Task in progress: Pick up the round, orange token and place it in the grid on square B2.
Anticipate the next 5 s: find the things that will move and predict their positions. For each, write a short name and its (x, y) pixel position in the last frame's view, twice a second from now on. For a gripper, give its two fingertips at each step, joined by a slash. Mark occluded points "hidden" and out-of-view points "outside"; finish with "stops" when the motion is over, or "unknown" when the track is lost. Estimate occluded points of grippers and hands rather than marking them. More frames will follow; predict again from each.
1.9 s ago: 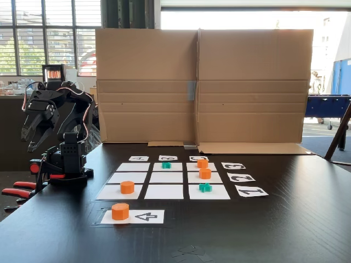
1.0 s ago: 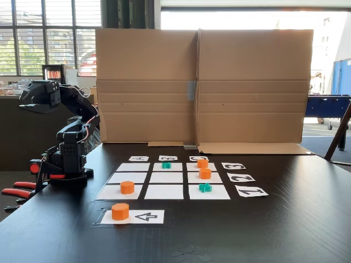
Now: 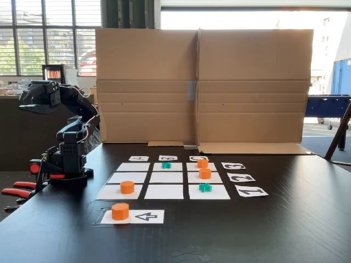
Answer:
round orange token: (120, 212) (120, 212) (120, 212) (120, 212) (120, 212) (120, 212) (120, 212) (119, 211) (117, 208) (114, 194) (107, 164)
black robot gripper: (20, 107)/(20, 100) (44, 138)/(44, 127) (67, 152)/(72, 144) (77, 169)/(94, 165) (93, 190)/(126, 181) (106, 200)/(143, 193) (112, 207)/(147, 205) (110, 210)/(136, 211) (109, 209)/(127, 211) (106, 194)/(119, 196) (99, 166)/(111, 163)

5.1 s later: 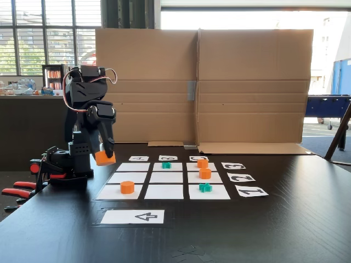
round orange token: (105, 158) (128, 143) (148, 154) (167, 164) (164, 170) (161, 174) stops
black robot gripper: (97, 161)/(110, 157) (121, 148)/(134, 141) (140, 157)/(154, 154) (160, 166)/(174, 167) (157, 172)/(171, 173) (152, 173)/(190, 167) (105, 161)/(128, 155) (58, 148)/(67, 144) (26, 148)/(27, 143) (20, 165)/(21, 159) (20, 165)/(21, 159)

